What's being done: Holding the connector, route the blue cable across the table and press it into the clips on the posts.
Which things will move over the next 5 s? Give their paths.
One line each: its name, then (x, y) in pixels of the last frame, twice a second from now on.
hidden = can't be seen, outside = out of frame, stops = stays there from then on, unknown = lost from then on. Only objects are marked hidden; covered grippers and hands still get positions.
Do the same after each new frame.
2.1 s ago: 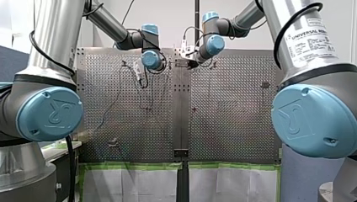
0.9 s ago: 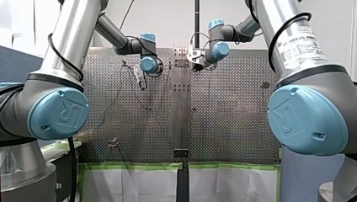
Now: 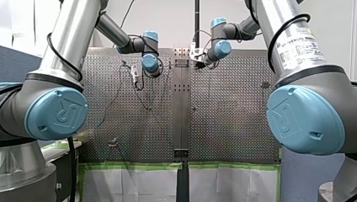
robot's left gripper: (157, 71) (160, 69) (161, 66) (164, 61) (175, 53) (180, 53) (183, 54) (181, 54) (182, 56) (185, 59) (185, 62)
robot's right gripper: (196, 65) (199, 64) (200, 63) (201, 64) stops

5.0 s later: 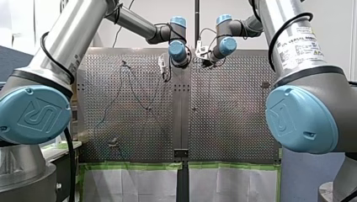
thin blue cable with connector: (138, 99) (138, 99) (138, 99) (138, 101) (138, 103) (139, 106) (140, 108) (142, 109) (143, 110) stops
robot's left gripper: (185, 62) (183, 62) (183, 61) (180, 71) (183, 79) (184, 90) (185, 101) (185, 107) (187, 107) (185, 113) (184, 111)
robot's right gripper: (204, 63) (204, 63) (204, 63) (202, 68) (203, 78) (207, 88) (209, 97) (210, 107) (214, 109) (216, 111) (219, 110)

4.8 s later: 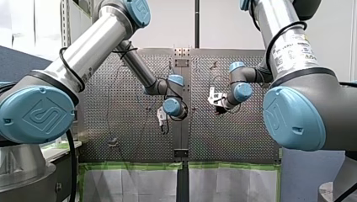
robot's left gripper: (185, 112) (185, 109) (184, 108) (184, 110) (188, 110) (189, 106) (204, 101) (208, 109) (210, 107) (210, 100) (210, 107)
robot's right gripper: (218, 110) (220, 109) (221, 111) (223, 107) (227, 107) stops

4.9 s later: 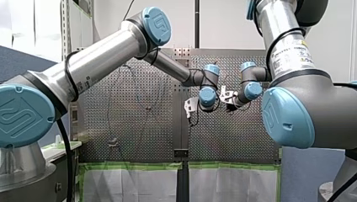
thin blue cable with connector: (150, 107) (151, 107) (151, 107) (151, 107) (152, 106) (152, 104) (153, 103) (153, 101) (154, 100) stops
robot's left gripper: (209, 106) (210, 107) (213, 110) (211, 109) (210, 105) (210, 93) (211, 91) (211, 86) (208, 82) (208, 78) (208, 75)
robot's right gripper: (228, 108) (227, 108) (227, 108) (227, 107) (227, 101) (227, 89) (227, 76) (224, 74) (223, 70) (224, 66) (226, 63)

